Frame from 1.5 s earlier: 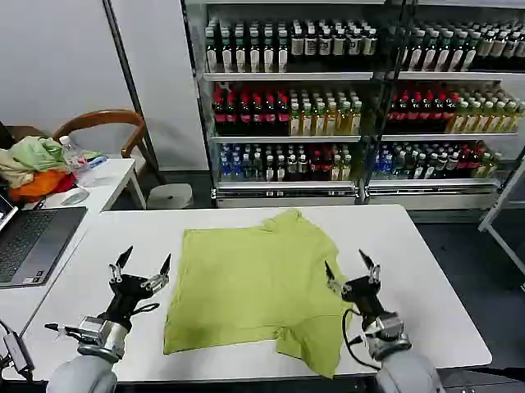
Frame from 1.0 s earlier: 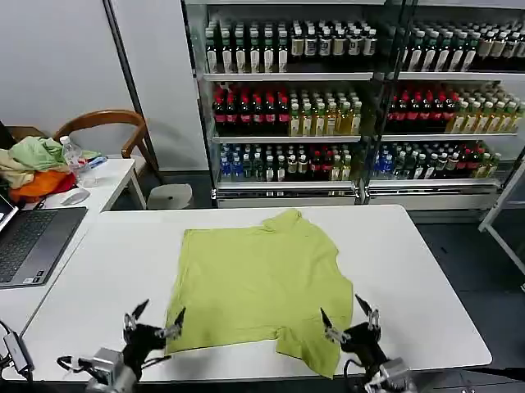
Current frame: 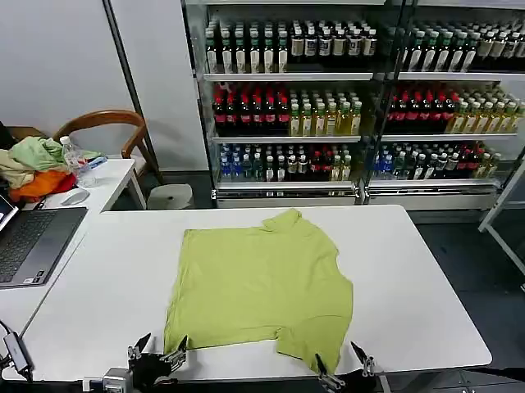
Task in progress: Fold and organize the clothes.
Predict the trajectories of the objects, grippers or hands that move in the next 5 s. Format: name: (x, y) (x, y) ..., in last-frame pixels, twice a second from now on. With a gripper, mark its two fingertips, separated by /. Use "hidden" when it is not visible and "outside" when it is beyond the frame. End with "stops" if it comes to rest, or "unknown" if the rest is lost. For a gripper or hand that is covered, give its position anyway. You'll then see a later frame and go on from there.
green T-shirt: (262, 288) (261, 288) (260, 287) (259, 292) (259, 302) (260, 296) (260, 286) (258, 281) stops
robot's left gripper: (168, 336)/(175, 336) (172, 341)/(173, 341) (176, 340)/(177, 340) (171, 343)/(172, 343) (166, 357)/(168, 357) (166, 339)/(168, 339) (174, 306)/(176, 307) (171, 289)/(173, 289) (174, 289)/(176, 290) (165, 287)/(191, 292) (161, 285)/(187, 290)
robot's right gripper: (323, 351)/(334, 346) (324, 353)/(324, 353) (320, 351)/(320, 351) (329, 349)/(329, 349) (334, 360)/(334, 360) (341, 327)/(341, 327) (332, 299)/(332, 299) (322, 285)/(322, 285) (320, 283)/(320, 283) (310, 291)/(335, 281) (319, 288)/(344, 279)

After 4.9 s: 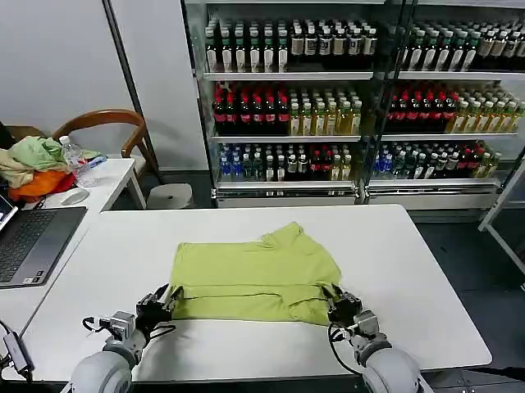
green T-shirt: (257, 279) (257, 279) (257, 279) (257, 279) (258, 279) (258, 287) (258, 305) (255, 312) stops
robot's left gripper: (163, 285)/(189, 291) (159, 287)/(186, 292) (161, 302)/(189, 306) (171, 306)/(173, 306) (176, 312)/(177, 312) (176, 318)/(177, 319) (171, 337)/(173, 337) (150, 341)/(180, 350) (151, 317)/(182, 325) (151, 286)/(179, 291) (152, 270)/(177, 274)
robot's right gripper: (316, 290)/(340, 279) (329, 291)/(356, 282) (333, 309)/(361, 301) (337, 314)/(337, 314) (332, 317)/(332, 317) (337, 325)/(337, 325) (342, 344)/(342, 344) (330, 353)/(359, 340) (340, 308)/(370, 298) (311, 260)/(337, 253) (287, 239)/(310, 234)

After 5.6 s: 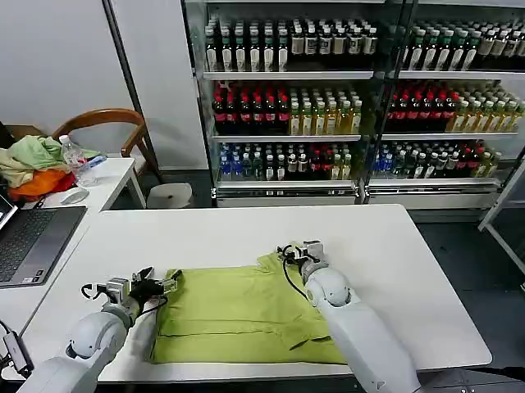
green T-shirt: (255, 312) (255, 312) (255, 312) (254, 315) (253, 319) (253, 323) (255, 326) stops
robot's left gripper: (161, 269)/(176, 271) (174, 272)/(176, 272) (178, 272)/(180, 272) (177, 271)/(178, 271) (181, 285)/(182, 286) (173, 298)/(174, 298) (169, 303)/(170, 304) (169, 307)/(170, 307) (157, 305)/(183, 311) (155, 300)/(183, 304) (162, 313)/(164, 313)
robot's right gripper: (289, 244)/(290, 244) (288, 245)/(288, 245) (290, 246)/(290, 246) (294, 245)/(294, 245) (303, 263)/(303, 263) (313, 276)/(313, 276) (312, 285)/(312, 285) (312, 295)/(312, 295) (299, 309)/(326, 301) (314, 303)/(343, 295) (339, 292)/(369, 285)

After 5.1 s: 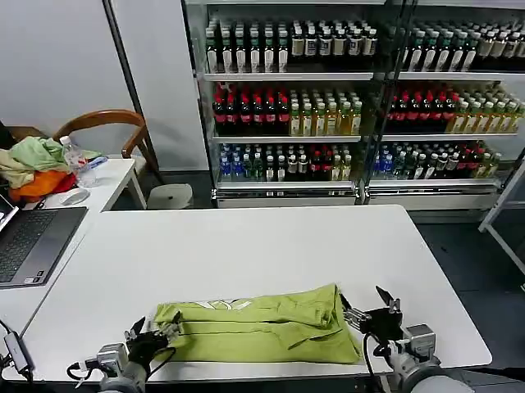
green T-shirt: (258, 328) (258, 328) (256, 328) (235, 324) (215, 321) (195, 318) (203, 318) (210, 318) stops
robot's left gripper: (164, 315)/(166, 315) (171, 321)/(173, 321) (176, 314)/(177, 314) (142, 303)/(143, 303) (84, 293)/(86, 292) (156, 289)/(158, 289) (207, 294)/(209, 295) (214, 292)/(242, 297) (223, 282)/(252, 288) (167, 290)/(195, 291) (168, 309)/(169, 309)
robot's right gripper: (340, 292)/(371, 285) (347, 291)/(378, 285) (350, 288)/(381, 282) (352, 285)/(382, 279) (353, 282)/(384, 276) (362, 285)/(394, 279) (369, 289)/(401, 283) (369, 289)/(401, 284) (369, 288)/(401, 282) stops

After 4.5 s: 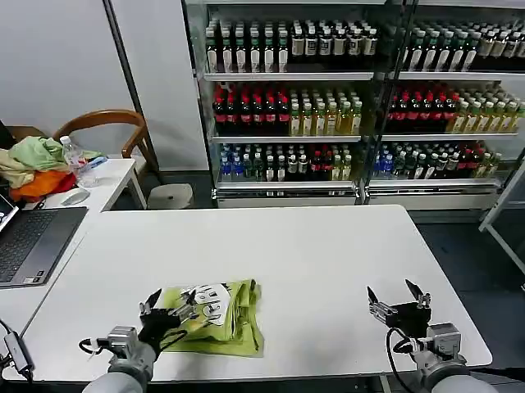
green T-shirt: (210, 318) (210, 318) (210, 318) (204, 316) (176, 310) (127, 297) (155, 296) (203, 296) (229, 299) (240, 303) (240, 303)
robot's left gripper: (167, 290)/(195, 291) (168, 309)/(169, 309) (172, 314)/(174, 313) (169, 303)/(170, 303) (143, 290)/(144, 290) (71, 269)/(73, 269) (183, 286)/(185, 286) (236, 279)/(238, 279) (241, 265)/(270, 269) (190, 239)/(220, 243) (148, 245)/(179, 249)
robot's right gripper: (367, 284)/(399, 278) (370, 284)/(402, 278) (369, 283)/(401, 277) (367, 282)/(399, 276) (362, 278)/(394, 272) (354, 276)/(386, 269) (357, 279)/(389, 273) (358, 278)/(390, 273) (356, 276)/(387, 269) (325, 276)/(354, 270) (274, 295)/(299, 289)

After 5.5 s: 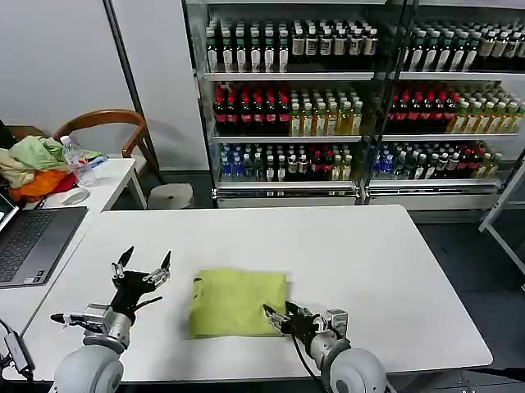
green T-shirt: (240, 303) (239, 302) (250, 290) (259, 283) (267, 278) (274, 275) (279, 274) (280, 274) stops
robot's left gripper: (139, 249)/(170, 252) (136, 253)/(167, 257) (132, 254)/(163, 257) (133, 255)/(164, 258) (135, 256)/(166, 259) (135, 258)/(166, 261) (138, 260)/(169, 263) (139, 257)/(170, 261) (144, 249)/(175, 253) (139, 232)/(170, 238) (136, 226)/(167, 234)
robot's right gripper: (272, 305)/(272, 305) (270, 302)/(270, 302) (281, 277)/(281, 277) (297, 269)/(297, 269) (300, 267)/(300, 267) (308, 260)/(308, 260) (307, 268)/(315, 267) (307, 267)/(332, 262) (333, 248)/(360, 243) (351, 233)/(380, 228) (354, 232)/(383, 225)

